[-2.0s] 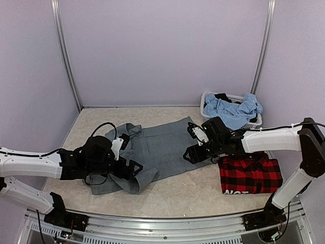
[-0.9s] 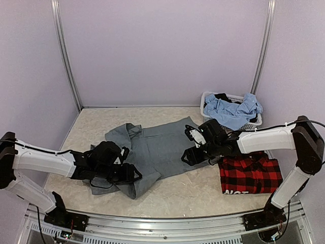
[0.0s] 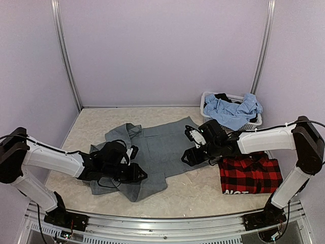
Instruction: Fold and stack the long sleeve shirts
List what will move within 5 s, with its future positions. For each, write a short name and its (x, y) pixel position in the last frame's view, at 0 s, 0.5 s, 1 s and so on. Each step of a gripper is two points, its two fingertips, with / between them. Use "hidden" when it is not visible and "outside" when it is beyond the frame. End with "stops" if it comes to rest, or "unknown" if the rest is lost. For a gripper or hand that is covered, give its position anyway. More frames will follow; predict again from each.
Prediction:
grey long sleeve shirt: (147, 158) (147, 156) (143, 151) (146, 154) (148, 155) (148, 156) (148, 156) (149, 157) (149, 159) (149, 159) (149, 156)
robot's left gripper: (145, 176)/(147, 176) (141, 148)/(142, 148) (106, 84)/(106, 84) (136, 125)/(136, 125) (170, 155)/(170, 156) (180, 164)/(180, 164) (183, 173)/(183, 173) (184, 175)/(184, 175) (183, 180)/(187, 184) (177, 176)/(181, 181) (146, 140)/(154, 143)
robot's right gripper: (182, 160)/(193, 155) (183, 156)/(194, 151) (184, 152)/(195, 146) (184, 153)/(196, 147) (189, 154)/(203, 152) (194, 158)/(208, 158) (188, 161)/(199, 164) (182, 167)/(191, 172) (183, 173)/(188, 176) (187, 177)/(187, 177) (185, 151)/(185, 151)

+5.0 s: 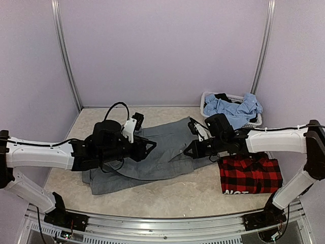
robot's left gripper: (149, 141)/(156, 145) (126, 133)/(139, 136) (125, 138)/(140, 142) (127, 159)/(142, 165) (126, 175)/(143, 181) (126, 175)/(143, 180) (116, 157)/(134, 157) (106, 147)/(122, 142) (109, 142)/(121, 138) (109, 141)/(119, 138) (110, 143)/(118, 141)
robot's right gripper: (185, 153)/(185, 153) (189, 140)/(190, 140) (201, 142)/(201, 142) (202, 148)/(203, 147) (206, 148)/(214, 146) (207, 157)/(214, 155) (202, 172)/(209, 169) (209, 175)/(218, 173) (203, 166)/(211, 163) (201, 167)/(209, 165) (200, 169)/(209, 166)

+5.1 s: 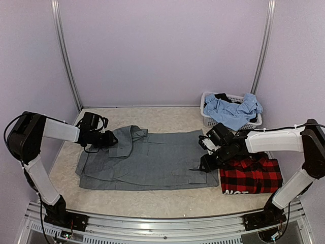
grey long sleeve shirt: (147, 162) (146, 161) (145, 157) (144, 155) (144, 159) (142, 161) (140, 158) (139, 161) stops
robot's left gripper: (111, 143)/(117, 141) (114, 138)/(114, 138) (110, 104)/(110, 104) (97, 96)/(97, 96) (83, 123)/(83, 123) (82, 132)/(82, 132) (72, 120)/(72, 120) (72, 120)/(72, 120) (79, 121)/(79, 121) (84, 123)/(84, 123) (84, 123)/(84, 123)
robot's right gripper: (200, 169)/(208, 166) (200, 169)/(208, 166) (200, 164)/(208, 161) (197, 138)/(206, 135) (191, 134)/(200, 128) (193, 141)/(201, 133) (197, 134)/(206, 127) (195, 137)/(204, 131) (198, 147)/(208, 142) (204, 149)/(212, 147) (204, 150)/(210, 149)

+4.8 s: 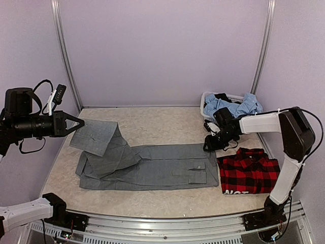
grey long sleeve shirt: (141, 163) (141, 162) (139, 161) (138, 158) (137, 158) (141, 162) (145, 164) (147, 167) stops
robot's left gripper: (84, 123)/(84, 123) (84, 123)/(84, 123) (79, 113)/(79, 113) (76, 100)/(76, 100) (73, 99)/(73, 99) (84, 118)/(84, 118) (111, 123)/(111, 123) (143, 133)/(143, 133) (152, 137)/(152, 137) (155, 135)/(155, 135) (156, 135)/(156, 135)
robot's right gripper: (204, 149)/(211, 148) (206, 149)/(208, 149) (207, 148)/(207, 148) (208, 149)/(208, 149) (210, 153)/(210, 152) (209, 153)/(215, 152) (197, 140)/(206, 138) (180, 148)/(188, 138) (163, 162)/(175, 148) (147, 164)/(160, 149) (153, 154)/(159, 148)

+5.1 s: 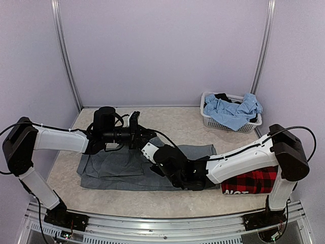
robot's left gripper: (156, 135)/(156, 135) (153, 139)/(156, 134) (131, 140)/(138, 135) (96, 143)/(108, 137) (88, 157)/(100, 150) (89, 157)/(100, 151) (92, 153)/(98, 149) (96, 147)/(97, 146) (97, 141)/(97, 141) (93, 136)/(93, 136) (93, 140)/(95, 137)
robot's right gripper: (155, 152)/(158, 148) (159, 148)/(159, 148) (161, 151)/(161, 151) (166, 171)/(166, 171) (171, 179)/(171, 179) (169, 170)/(169, 170) (168, 171)/(168, 171) (169, 171)/(169, 170) (169, 156)/(169, 156) (168, 130)/(168, 130) (167, 131)/(167, 130)

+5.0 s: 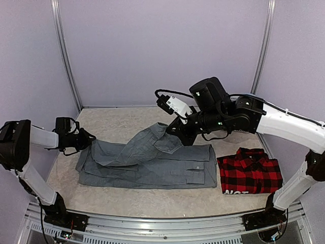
robot's left gripper: (93, 140)/(95, 137) (82, 142)/(90, 134) (102, 139)/(110, 133) (111, 147)/(119, 141) (111, 141)/(119, 135) (110, 125)/(116, 120) (111, 134)/(120, 131) (116, 145)/(126, 144) (130, 149)/(142, 152) (133, 155)/(145, 159) (122, 161)/(133, 164)
robot's right gripper: (167, 131)/(167, 130) (166, 123)/(167, 123) (166, 122)/(166, 122) (167, 123)/(167, 123) (174, 123)/(175, 123) (182, 126)/(182, 126) (181, 130)/(181, 130) (180, 130)/(180, 130) (182, 132)/(182, 132) (184, 127)/(184, 127) (183, 128)/(183, 128)

